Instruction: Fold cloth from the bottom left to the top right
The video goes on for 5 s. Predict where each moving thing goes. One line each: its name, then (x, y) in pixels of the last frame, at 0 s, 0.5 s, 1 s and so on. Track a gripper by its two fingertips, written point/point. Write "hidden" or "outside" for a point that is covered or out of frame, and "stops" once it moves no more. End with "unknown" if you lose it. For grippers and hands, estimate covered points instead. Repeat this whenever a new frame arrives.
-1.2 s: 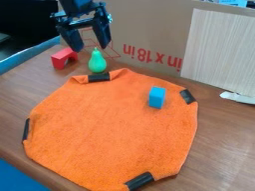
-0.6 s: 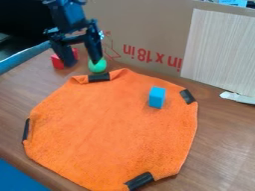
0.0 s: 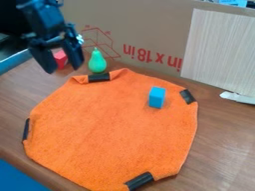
orange cloth with black tape tabs: (112, 129) (112, 129) (112, 129) (112, 129) (113, 129) (118, 129) (130, 127) (138, 124) (145, 121) (152, 118) (155, 120)
black robot gripper: (51, 73)/(76, 69) (25, 93)/(52, 92) (15, 118)/(44, 120) (14, 129)/(44, 132) (22, 133)/(44, 135) (42, 131)/(49, 131) (74, 113)/(80, 112) (103, 106)/(109, 105) (132, 99)/(138, 97) (157, 93)/(162, 92) (166, 93)/(171, 92)

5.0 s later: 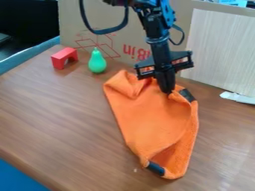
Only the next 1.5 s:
black robot gripper: (166, 93)/(171, 92) (170, 96)/(182, 93) (163, 89)/(186, 85) (154, 82)/(188, 77)

